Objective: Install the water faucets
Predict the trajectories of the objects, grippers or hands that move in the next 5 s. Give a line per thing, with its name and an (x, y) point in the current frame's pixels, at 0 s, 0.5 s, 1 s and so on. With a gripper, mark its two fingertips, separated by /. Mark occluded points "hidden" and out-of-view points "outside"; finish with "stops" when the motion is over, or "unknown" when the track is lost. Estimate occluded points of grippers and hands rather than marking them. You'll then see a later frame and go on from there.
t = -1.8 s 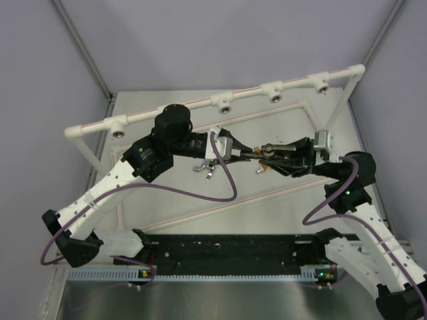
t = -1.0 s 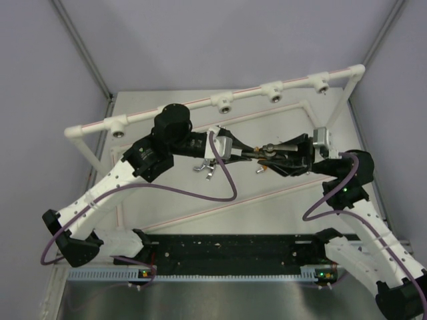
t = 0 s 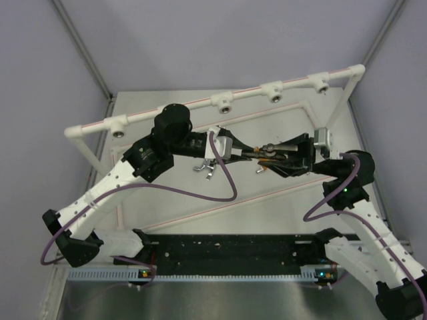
dark metal lever faucet: (270, 152) (270, 152) (269, 152) (268, 143) (298, 135) (331, 129) (339, 123) (332, 114) (328, 106) (326, 106) (324, 105)
robot's left gripper: (253, 151)/(252, 158) (253, 151)/(252, 158) (253, 151)/(252, 158) (250, 137)/(250, 161) (208, 101)/(220, 128) (196, 94)/(205, 113) (194, 91)/(202, 106) (196, 94)/(200, 104) (192, 93)/(197, 103) stops
robot's right gripper: (259, 161)/(260, 149) (260, 160)/(261, 149) (260, 158)/(261, 151) (257, 151)/(259, 145) (285, 135)/(290, 131) (324, 126)/(330, 125) (329, 120)/(335, 119) (322, 110)/(328, 107) (324, 103)/(331, 100) (324, 101)/(330, 98) (322, 102)/(328, 98)

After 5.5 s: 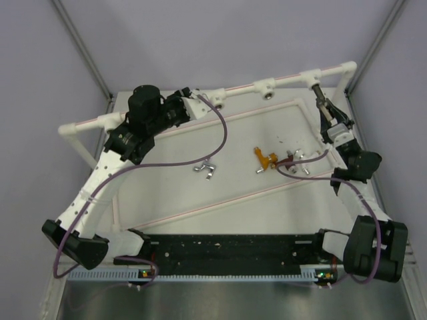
dark metal lever faucet: (324, 104) (324, 102) (324, 101) (324, 101) (324, 100) (324, 100) (322, 100) (320, 100) (321, 99) (323, 97) (327, 95)

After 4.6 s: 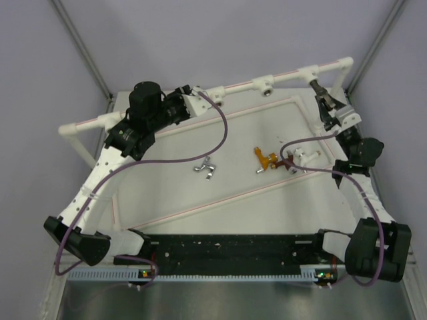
dark metal lever faucet: (324, 96) (329, 95) (332, 93) (331, 91) (330, 91) stops
robot's right gripper: (317, 94)/(323, 91) (320, 93)/(325, 92) (323, 91)/(325, 92) (322, 87)/(322, 90) (322, 86)/(319, 90) (326, 84)/(314, 99) (328, 89)/(317, 106) (326, 104)/(331, 116) (322, 111)/(357, 107) (319, 101)/(344, 88) (318, 96)/(339, 85)

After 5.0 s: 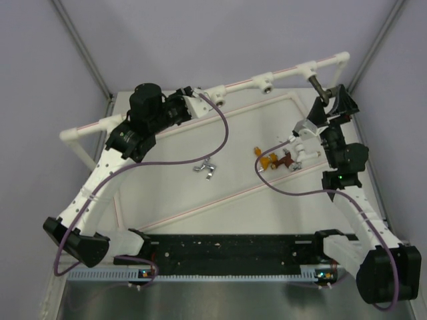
dark metal lever faucet: (328, 92) (325, 93) (322, 93) (320, 95) (316, 97) (314, 96) (316, 99) (318, 102) stops
robot's left gripper: (194, 94)/(198, 103) (194, 95)/(198, 103) (194, 94)/(198, 103) (193, 95)/(197, 103) (193, 95)/(197, 103) (193, 95)/(197, 104) (195, 98)/(199, 106) (195, 98)/(199, 106) (195, 98)/(199, 106) (196, 98)/(200, 106) (201, 90)/(213, 115)
robot's right gripper: (319, 96)/(340, 85) (319, 96)/(329, 89) (318, 91)/(322, 88) (320, 88)/(325, 87) (324, 87)/(325, 90) (329, 74)/(328, 92) (336, 88)/(370, 86) (337, 109)/(367, 91) (321, 119)/(336, 102) (321, 111)/(336, 96) (332, 115)/(362, 106)

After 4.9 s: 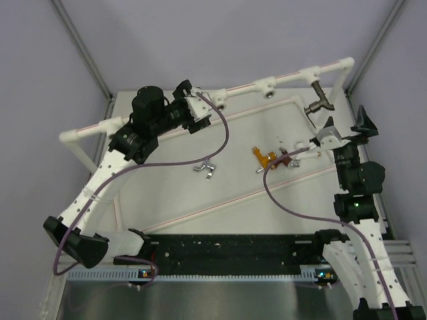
robot's left gripper: (199, 91)/(211, 114) (204, 50)/(219, 79) (218, 78)/(227, 100) (224, 86)/(229, 99) (226, 86)/(231, 101) (227, 87)/(232, 100) (228, 87)/(232, 100) stops
robot's right gripper: (330, 116)/(359, 105) (338, 99)/(370, 101) (333, 99)/(346, 109) (325, 94)/(334, 102) (320, 94)/(326, 102) (323, 96)/(322, 98) (324, 94)/(320, 99) (340, 100)/(332, 117) (340, 114)/(376, 105) (325, 110)/(346, 92) (319, 100)/(334, 86)

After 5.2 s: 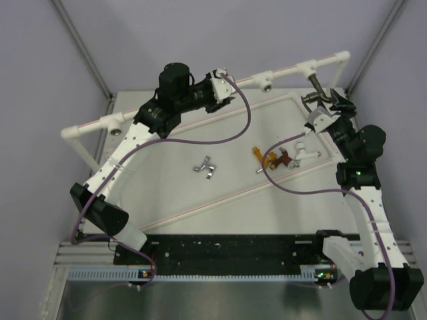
dark metal lever faucet: (316, 96) (316, 96) (315, 96) (314, 95) (312, 93) (312, 93) (311, 93) (310, 93) (307, 92) stops
robot's left gripper: (229, 84)/(233, 97) (229, 84)/(233, 97) (229, 84)/(233, 96) (228, 83)/(233, 96) (227, 82)/(232, 94) (226, 82)/(231, 94) (218, 74)/(230, 97) (204, 74)/(221, 96) (201, 82)/(215, 102) stops
robot's right gripper: (319, 98)/(330, 90) (321, 94)/(326, 91) (320, 105)/(342, 90) (317, 99)/(332, 85) (317, 94)/(321, 91) (322, 86)/(323, 86) (319, 106)/(348, 87) (296, 119)/(315, 94) (293, 105)/(304, 85) (296, 93)/(300, 86) (298, 81)/(306, 76)

